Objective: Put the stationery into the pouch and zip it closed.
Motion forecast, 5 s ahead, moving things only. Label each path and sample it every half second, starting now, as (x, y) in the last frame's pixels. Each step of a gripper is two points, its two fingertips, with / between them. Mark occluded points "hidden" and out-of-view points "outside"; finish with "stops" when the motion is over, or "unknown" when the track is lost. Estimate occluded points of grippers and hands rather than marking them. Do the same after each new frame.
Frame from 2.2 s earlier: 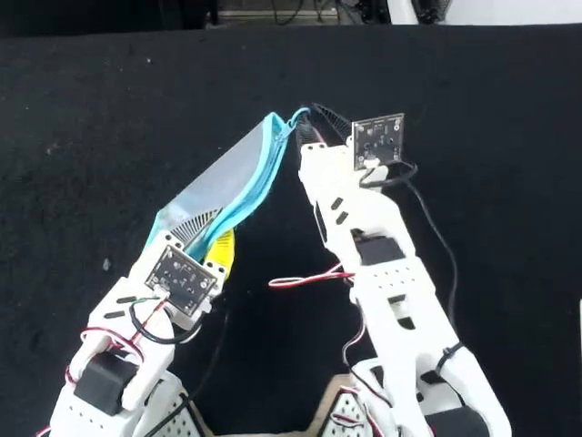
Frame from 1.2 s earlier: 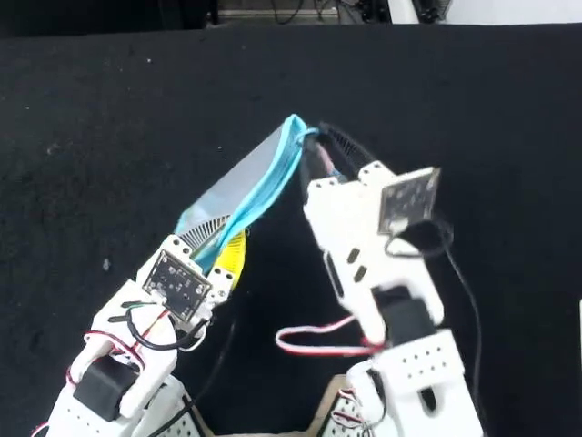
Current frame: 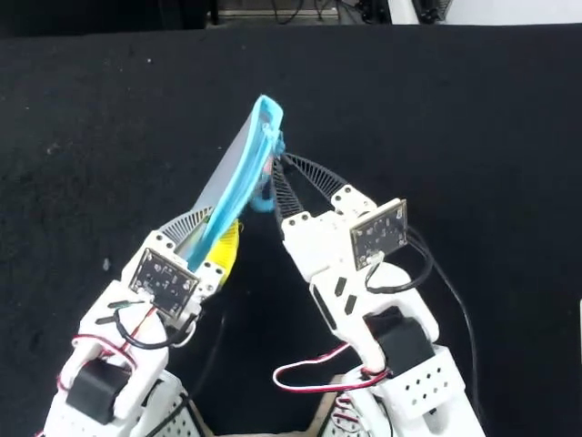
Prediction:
translucent pouch with blue zipper: (231, 188) (220, 200) (213, 202) (210, 207) (206, 211) (202, 216) (201, 219) (204, 221) (210, 223) (216, 224) (220, 226)
left gripper: (216, 206)/(237, 217) (208, 217)/(233, 228) (206, 204)/(235, 216) (205, 203)/(227, 211) (202, 210)/(221, 217) (199, 217)/(215, 222) (198, 223)/(213, 227) (201, 228)/(215, 231) (208, 231)/(221, 236) (216, 235)/(227, 241) (222, 238)/(233, 245)
right gripper: (275, 157)/(283, 152) (272, 163)/(280, 157) (272, 163)/(280, 157) (266, 168)/(277, 160) (252, 180)/(268, 165) (238, 192)/(259, 170) (227, 203)/(251, 176) (222, 213)/(244, 185) (242, 198)/(262, 175) (269, 177)/(287, 160) (284, 160)/(299, 148)

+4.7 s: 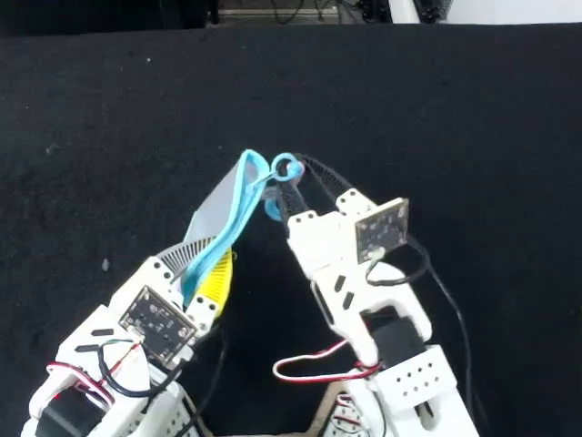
translucent pouch with blue zipper: (218, 225) (221, 227) (225, 229) (228, 230) (230, 227) (231, 224) (232, 222) (233, 221) (233, 220) (235, 229) (234, 225)
left gripper: (219, 237)/(230, 243) (224, 239)/(235, 246) (230, 241)/(239, 249) (234, 243)/(243, 252) (233, 244)/(242, 253) (232, 246)/(241, 254) (232, 246)/(241, 254) (232, 246)/(241, 254) (232, 246)/(241, 254) (232, 256)/(241, 264) (231, 252)/(240, 260)
right gripper: (280, 168)/(296, 154) (287, 155)/(301, 144) (293, 141)/(305, 134) (299, 129)/(309, 125) (305, 122)/(314, 119) (310, 116)/(319, 112) (313, 113)/(322, 109) (315, 110)/(324, 107) (315, 106)/(325, 104) (324, 128)/(333, 126) (317, 125)/(326, 122)

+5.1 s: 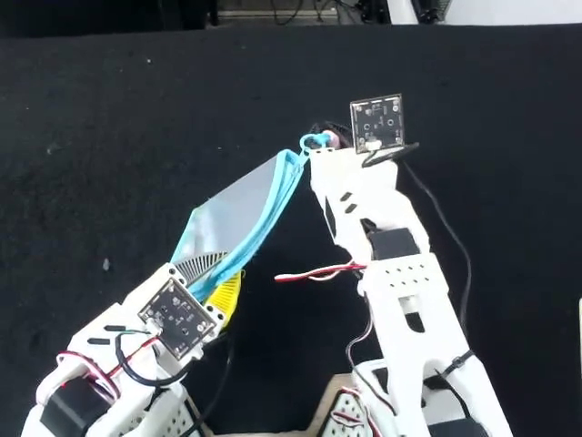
translucent pouch with blue zipper: (234, 225) (232, 221) (221, 209) (110, 198) (55, 194) (90, 183) (143, 171) (195, 159) (218, 176) (224, 184) (231, 213)
left gripper: (231, 251)/(240, 259) (229, 249)/(239, 258) (206, 234)/(223, 244) (75, 207)/(92, 202) (29, 187)/(43, 180) (79, 169)/(93, 167) (149, 152)/(163, 154) (218, 135)/(233, 142) (218, 150)/(261, 168) (148, 119)/(203, 126) (106, 144)/(163, 145)
right gripper: (316, 124)/(325, 121) (311, 113)/(320, 109) (299, 165)/(318, 156) (289, 165)/(327, 147) (285, 181)/(318, 166) (285, 185)/(311, 174) (286, 184)/(306, 176) (287, 184)/(300, 179) (287, 184)/(300, 179) (288, 184)/(300, 179) (326, 158)/(338, 154)

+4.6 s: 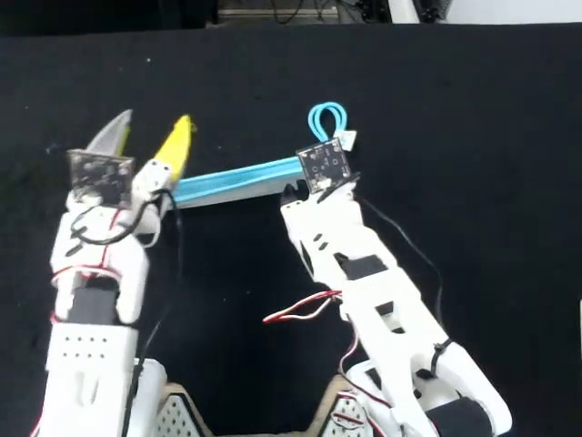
translucent pouch with blue zipper: (224, 186) (233, 220) (238, 240) (238, 240) (238, 240) (243, 236) (249, 231) (253, 229) stops
green and black pen: hidden hidden (214, 217) (214, 217) (214, 217) (217, 215) (222, 213) stops
pink eraser: hidden hidden (207, 229) (207, 229) (207, 229) (212, 228) (218, 226) stops
teal and white glue stick: hidden hidden (167, 260) (167, 260) (167, 260) (175, 261) (185, 261) (191, 261) stops
left gripper: (130, 110)/(187, 115) (100, 153)/(157, 153) (79, 198)/(125, 196) (71, 245)/(94, 246) (79, 272)/(96, 273) (105, 282)/(122, 283) (135, 288)/(151, 290) (142, 292)/(157, 294) (121, 294)/(136, 295) stops
right gripper: (288, 184)/(300, 179) (335, 152)/(347, 148) (369, 157)/(381, 153) (384, 217)/(395, 216) (378, 257)/(390, 256) (375, 275)/(387, 274) (375, 289)/(387, 288) (371, 296)/(383, 294) (364, 293)/(376, 291) stops

